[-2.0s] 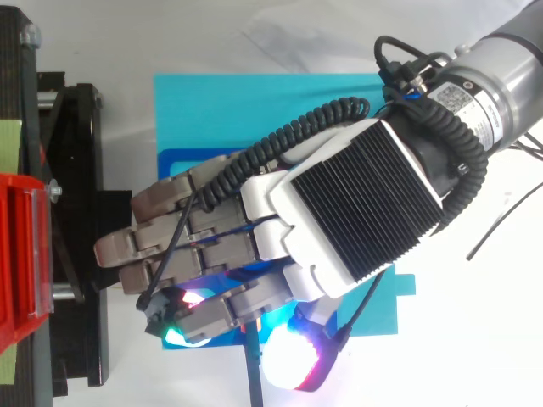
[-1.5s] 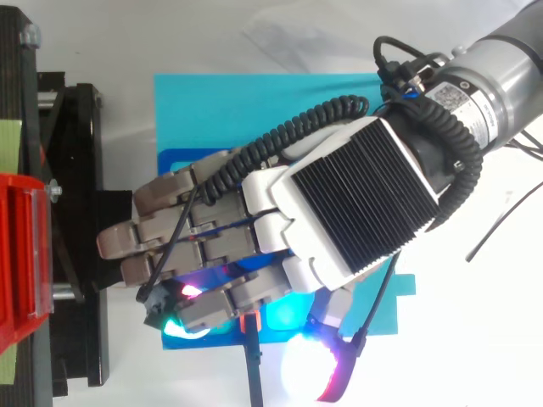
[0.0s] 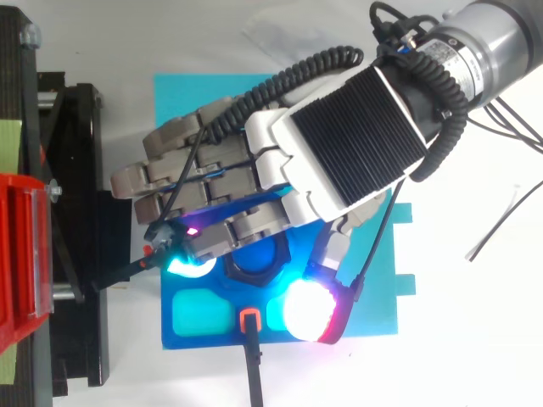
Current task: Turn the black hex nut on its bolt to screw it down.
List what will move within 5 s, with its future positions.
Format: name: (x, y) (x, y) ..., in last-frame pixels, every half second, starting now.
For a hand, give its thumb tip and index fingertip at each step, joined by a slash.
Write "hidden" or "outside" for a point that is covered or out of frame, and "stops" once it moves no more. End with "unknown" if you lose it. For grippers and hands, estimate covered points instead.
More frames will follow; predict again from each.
five-fingered robot hand: (307, 315)/(193, 259) (317, 279)/(205, 225) (327, 262)/(212, 207) (328, 295)/(203, 241) (318, 332)/(195, 279) (311, 326)/(197, 275) (306, 316)/(200, 268) (310, 286)/(206, 241) (318, 260)/(214, 214) (307, 299)/(199, 259) (288, 341)/(190, 317)

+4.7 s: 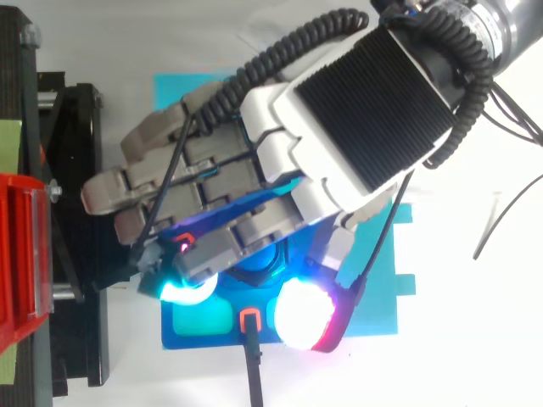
five-fingered robot hand: (300, 321)/(190, 284) (286, 349)/(189, 325) (283, 357)/(190, 331) (285, 347)/(195, 319) (286, 336)/(197, 308) (290, 322)/(201, 295) (302, 309)/(205, 282) (310, 301)/(205, 275) (306, 288)/(206, 271) (302, 276)/(206, 266) (300, 271)/(204, 266)

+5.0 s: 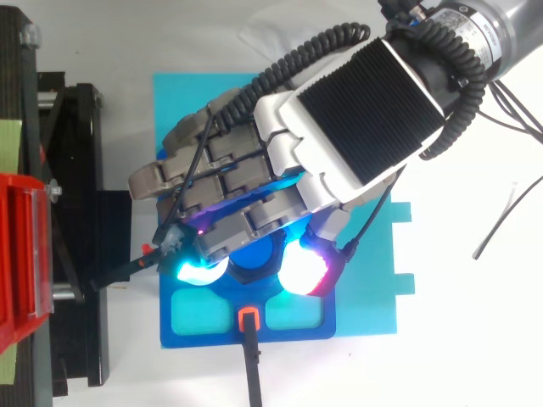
five-fingered robot hand: (300, 271)/(204, 266) (300, 272)/(204, 266) (301, 274)/(205, 269) (317, 288)/(213, 268) (384, 271)/(267, 240) (491, 220)/(379, 172) (538, 175)/(494, 131) (541, 148)/(504, 105) (541, 161)/(497, 118) stops

